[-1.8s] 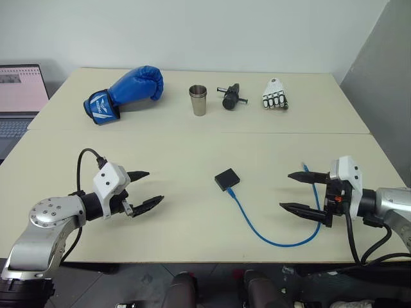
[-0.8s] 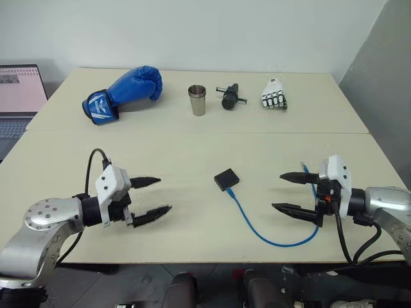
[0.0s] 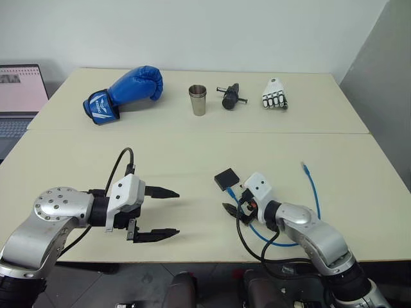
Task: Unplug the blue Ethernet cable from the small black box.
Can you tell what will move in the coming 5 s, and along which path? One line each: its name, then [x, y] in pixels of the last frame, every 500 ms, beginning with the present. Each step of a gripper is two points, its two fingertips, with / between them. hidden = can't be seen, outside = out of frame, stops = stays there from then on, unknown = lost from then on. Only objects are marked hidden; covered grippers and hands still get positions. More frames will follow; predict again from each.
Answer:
small black box: [227, 180] [226, 178] [211, 172] [197, 170] [193, 169] [194, 170] [197, 175] stops
blue Ethernet cable: [280, 212] [280, 210] [279, 199] [277, 189] [276, 186] [277, 187] stops
left gripper: [180, 196]/[180, 231] [176, 190]/[180, 220] [181, 177]/[187, 194] [190, 172]/[194, 179] [193, 172]/[195, 177] [195, 174]/[196, 179] stops
right gripper: [240, 185]/[222, 203] [237, 186]/[229, 194] [225, 177]/[223, 182] [213, 171]/[213, 176] [209, 168]/[210, 174] [215, 166]/[215, 176] [227, 166]/[223, 182] [220, 172]/[217, 183] [212, 172]/[209, 182] stops

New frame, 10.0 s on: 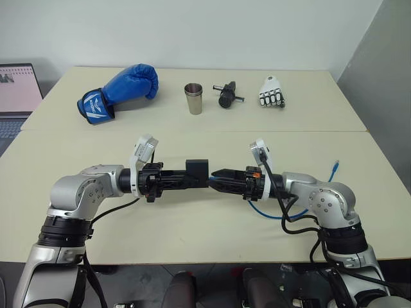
small black box: [197, 174] [197, 174] [197, 174] [197, 174] [187, 170] [175, 153] [162, 135] [152, 140] [150, 147] stops
blue Ethernet cable: [278, 191] [278, 191] [277, 191] [277, 191] [284, 193] [299, 187] [313, 181] [319, 179] stops
left gripper: [198, 177]/[199, 182] [198, 177]/[199, 182] [198, 177]/[198, 182] [198, 177]/[199, 182] [188, 173]/[189, 178] [174, 155]/[177, 159] [160, 137]/[165, 141] [149, 139]/[157, 143] [140, 147]/[161, 151] [128, 153]/[154, 161] [127, 153]/[148, 167]
right gripper: [211, 173]/[208, 183] [212, 174]/[208, 183] [211, 176]/[209, 181] [211, 176]/[209, 181] [227, 170]/[226, 173] [230, 158]/[224, 170] [232, 146]/[222, 166] [229, 143]/[218, 167] [226, 145]/[215, 169] [240, 151]/[229, 175] [261, 153]/[252, 178]

